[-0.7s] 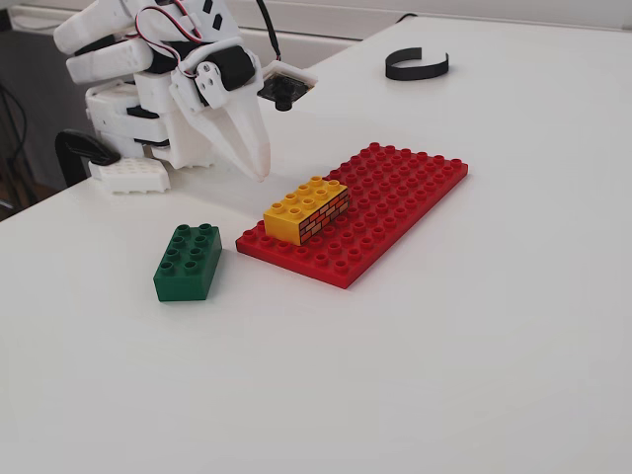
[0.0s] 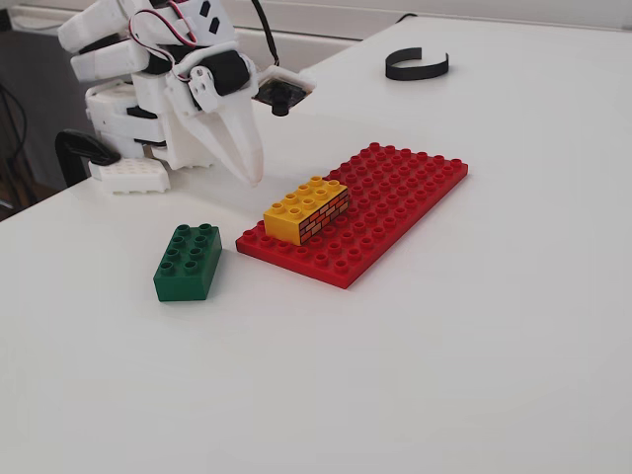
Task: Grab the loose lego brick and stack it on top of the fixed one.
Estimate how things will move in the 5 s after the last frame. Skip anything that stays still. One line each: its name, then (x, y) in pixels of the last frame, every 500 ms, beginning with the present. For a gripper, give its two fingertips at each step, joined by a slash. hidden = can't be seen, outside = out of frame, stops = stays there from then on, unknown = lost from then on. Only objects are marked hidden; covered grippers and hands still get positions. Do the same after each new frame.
green lego brick: (188, 263) (188, 263) (188, 263) (188, 263) (187, 263) (186, 263) (185, 263) (185, 203) (244, 126) (286, 130) (297, 178)
white robot gripper: (251, 186)/(258, 182) (201, 173)/(209, 169) (151, 160)/(160, 157) (101, 147)/(111, 144) (120, 187)/(149, 187) (139, 227)/(188, 229) (158, 268)/(226, 272) (159, 203)/(213, 218) (220, 127)/(270, 141) (264, 129)/(311, 144) (277, 175)/(320, 194)

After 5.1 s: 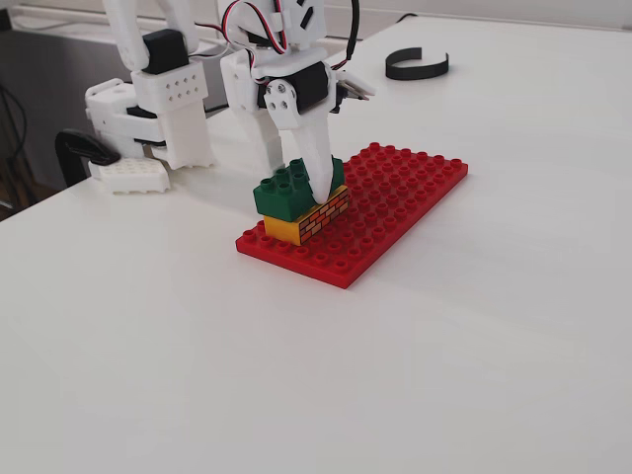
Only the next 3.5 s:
white robot gripper: (279, 185)/(322, 203) (282, 183)/(326, 203) (285, 157)/(352, 163) outside outside (261, 147)/(267, 142) (263, 178)/(269, 173) (263, 179)/(269, 175)

